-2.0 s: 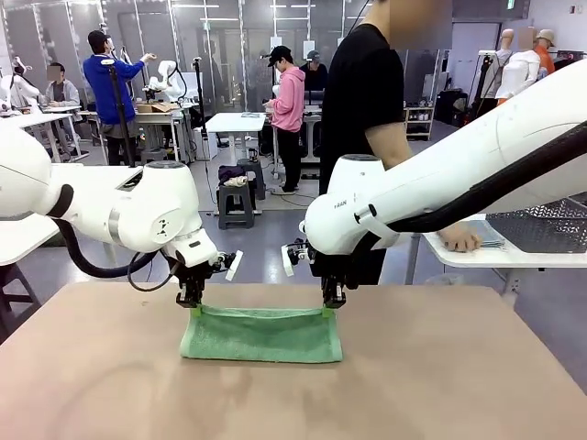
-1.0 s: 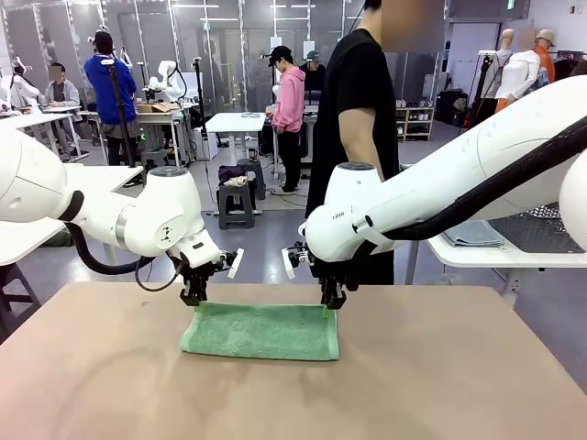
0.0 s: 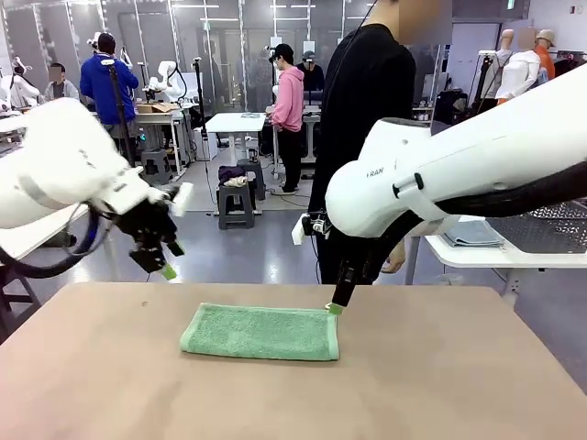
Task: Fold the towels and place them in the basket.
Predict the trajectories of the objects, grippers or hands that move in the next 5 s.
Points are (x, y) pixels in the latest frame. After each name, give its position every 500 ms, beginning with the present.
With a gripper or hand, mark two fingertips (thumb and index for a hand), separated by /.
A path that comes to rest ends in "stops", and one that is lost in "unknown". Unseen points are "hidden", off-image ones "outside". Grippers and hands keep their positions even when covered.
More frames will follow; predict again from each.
darker green towel: hidden hidden hidden hidden (465, 140) (457, 145) (437, 165) (422, 181) hidden hidden (472, 134)
hand on the left: (403, 260)/(392, 272) outside outside outside (422, 179)/(430, 183) (430, 167)/(438, 171) (435, 160)/(440, 165) (435, 171)/(438, 177) (432, 182)/(436, 188) (459, 151)/(464, 157) (494, 110)/(499, 114)
hand on the right: outside outside outside outside (460, 123)/(467, 116) (453, 124)/(460, 118) (436, 137)/(443, 135) (419, 153)/(425, 154) (413, 162)/(419, 164) (431, 140)/(436, 139) (454, 109)/(460, 106)
robot's left gripper: (173, 277)/(182, 256) (142, 274)/(148, 252) (129, 288)/(138, 268) stops
robot's right gripper: (341, 290)/(334, 312) (344, 293)/(335, 316) (343, 293)/(334, 315) (338, 301)/(315, 313) (343, 315)/(310, 316) (342, 329)/(309, 324) (349, 329)/(318, 324) (347, 331)/(317, 325) (346, 331)/(316, 325) (343, 333)/(314, 327) (342, 334)/(312, 330)

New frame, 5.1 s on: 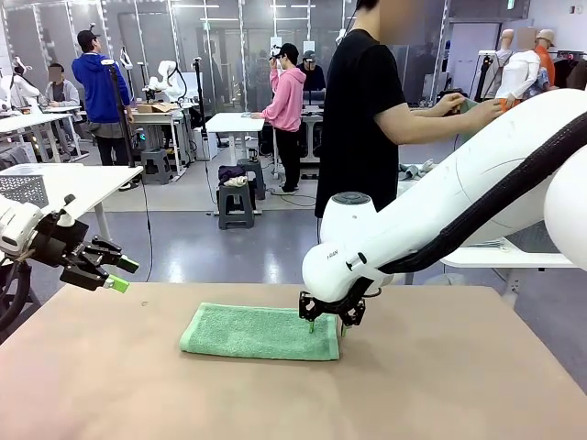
light green towel: (261, 332) (263, 332) (264, 333) (285, 332) (310, 332) (310, 330) (297, 328) (292, 328) (286, 329) (281, 329) (281, 329)
darker green towel: (472, 134) hidden hidden (428, 189) (432, 190) hidden hidden hidden hidden hidden hidden
hand on the left: (501, 102)/(506, 105) (468, 140)/(475, 145) (436, 178)/(443, 185) (448, 177)/(455, 185) (468, 176)/(474, 184) outside outside outside outside outside outside
robot's right gripper: (340, 336)/(313, 331) (330, 335)/(322, 334) (326, 335)/(323, 334) (341, 332)/(338, 332) (375, 330)/(373, 330) (373, 308)/(370, 308) (328, 291)/(325, 291) (290, 296)/(287, 296) (272, 305)/(269, 305) (272, 309)/(262, 309) (276, 303)/(246, 299)

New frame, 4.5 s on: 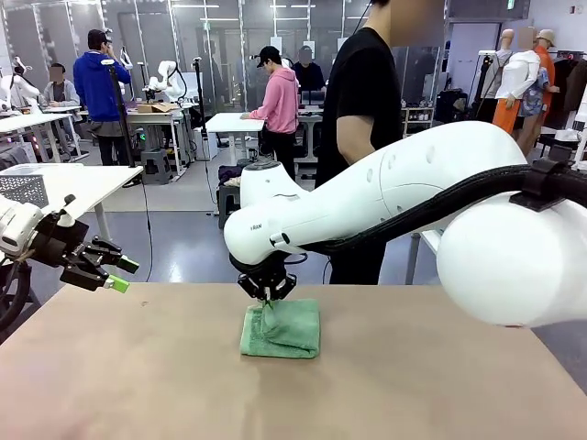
robot's right gripper: (272, 309)/(262, 309) (276, 303)/(246, 299) (309, 300)/(274, 296) (345, 311)/(306, 303) (348, 314)/(309, 305) (348, 314)/(309, 305) (348, 314)/(309, 305) (345, 317)/(306, 307) (333, 325)/(296, 314) (331, 332)/(295, 321) (324, 333)/(295, 324)

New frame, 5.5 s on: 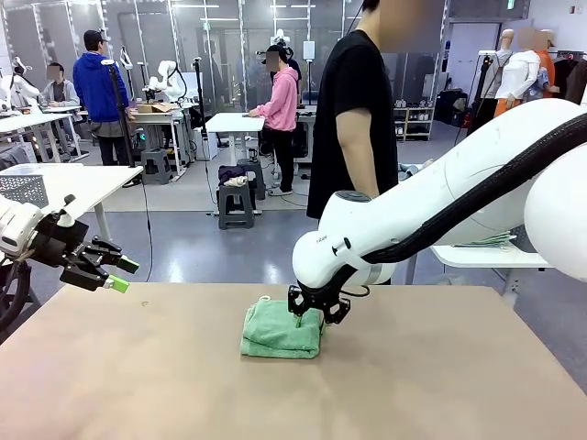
light green towel: (281, 329) (281, 329) (283, 329) (283, 329) (339, 330) (405, 326) (448, 319) (462, 317) stops
white towel: (428, 172) (428, 172) (428, 172) (428, 172) (428, 172) (437, 172) (436, 179) (402, 198) (352, 218) (299, 237) (292, 268)
hand on the left: outside outside outside outside outside (381, 220)/(375, 228) (360, 215)/(358, 223) (331, 207)/(335, 216) (297, 213)/(299, 222) (262, 223)/(260, 231) (252, 233)/(249, 241)
hand on the right: outside outside outside (389, 169)/(394, 170) (409, 167)/(416, 166) (437, 160)/(444, 157) (435, 155)/(443, 154) (386, 164)/(393, 172) (341, 183)/(349, 191) (298, 203)/(306, 210) (320, 238)/(326, 245)
robot's right gripper: (319, 332)/(300, 327) (311, 329)/(305, 327) (310, 326)/(308, 325) (310, 326)/(308, 326) (354, 325)/(352, 325) (439, 326)/(436, 326) (484, 316)/(482, 316) (500, 313)/(481, 312) (517, 292)/(480, 291) (524, 273)/(480, 272) (545, 261)/(497, 264)

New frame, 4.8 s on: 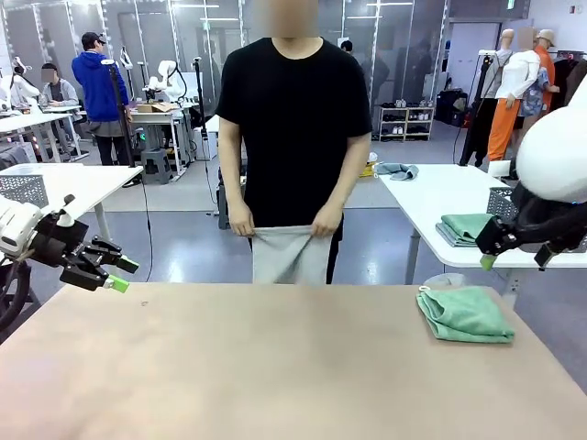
white towel: (291, 262) (294, 276) (285, 276) (281, 271) (276, 242) (269, 331) (271, 370) (270, 366) stops
hand on the left: (253, 227)/(250, 236) (250, 241)/(247, 248) (238, 241)/(238, 248) (232, 233)/(231, 239) (198, 189)/(192, 196) (193, 225)/(187, 237) (208, 300)/(208, 315) (208, 292)/(209, 307) (221, 279)/(225, 293) (287, 252)/(291, 261) (332, 232)/(333, 240)
hand on the right: (312, 228)/(318, 236) (332, 252)/(338, 260) (332, 253)/(338, 260) (330, 240)/(337, 247) (354, 202)/(358, 210) (362, 243)/(369, 253) (344, 315)/(352, 324) (347, 291)/(361, 301) (350, 268)/(368, 278) (351, 248)/(364, 258) outside
robot's left gripper: (126, 288)/(136, 270) (126, 288)/(136, 270) (126, 288)/(136, 270) (126, 288)/(136, 270) (126, 288)/(136, 270) (126, 288)/(136, 270) (126, 288)/(136, 270) (126, 288)/(136, 270) (126, 288)/(136, 270) (123, 271)/(134, 246) (160, 274)/(167, 249)
robot's right gripper: (537, 264)/(488, 265) (544, 265)/(498, 268) (544, 264)/(498, 267) (544, 264)/(498, 267) (544, 264)/(498, 267) (544, 264)/(498, 267) (544, 264)/(498, 267) (544, 264)/(498, 267) (544, 264)/(498, 267) (520, 238)/(480, 249) (429, 234)/(405, 260)

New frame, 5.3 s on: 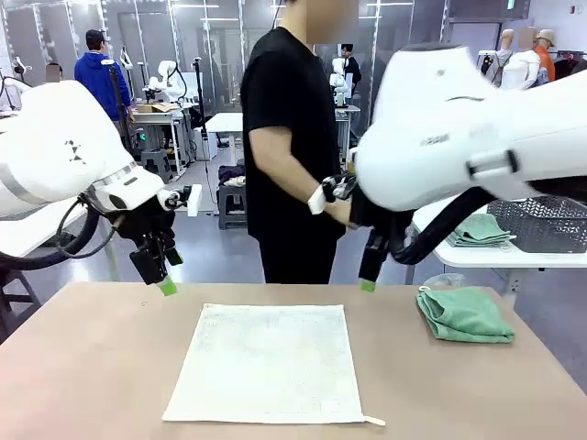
blue-gray towel: hidden hidden hidden hidden (400, 171) (406, 179) (409, 176) (411, 177) (423, 176) (466, 157) (472, 188)
hand on the left: (359, 219)/(358, 227) (384, 236)/(380, 246) (410, 253)/(402, 264) outside outside (418, 164)/(417, 174) (425, 167)/(423, 177) (433, 171)/(431, 182) (451, 164)/(449, 174) (487, 127)/(487, 137) (463, 166)/(463, 176)
hand on the right: outside outside outside outside outside (406, 152)/(417, 152) (411, 147)/(422, 145) (414, 148)/(424, 148) (423, 144)/(431, 145) (450, 118)/(457, 116) (429, 148)/(435, 153)
robot's left gripper: (171, 289)/(178, 262) (169, 299)/(179, 270) (170, 299)/(180, 269) (186, 324)/(201, 292) (176, 381)/(194, 344) (164, 419)/(182, 375) (157, 425)/(173, 379) (157, 426)/(173, 380) (155, 434)/(171, 387) (164, 437)/(180, 390) (165, 437)/(181, 391)
robot's right gripper: (384, 255)/(369, 286) (358, 266)/(348, 299) (358, 266)/(348, 299) (345, 279)/(338, 316) (347, 333)/(344, 378) (353, 370)/(356, 419) (350, 385)/(354, 433) (349, 385)/(353, 433) (348, 392)/outside (352, 404)/outside (350, 405)/outside

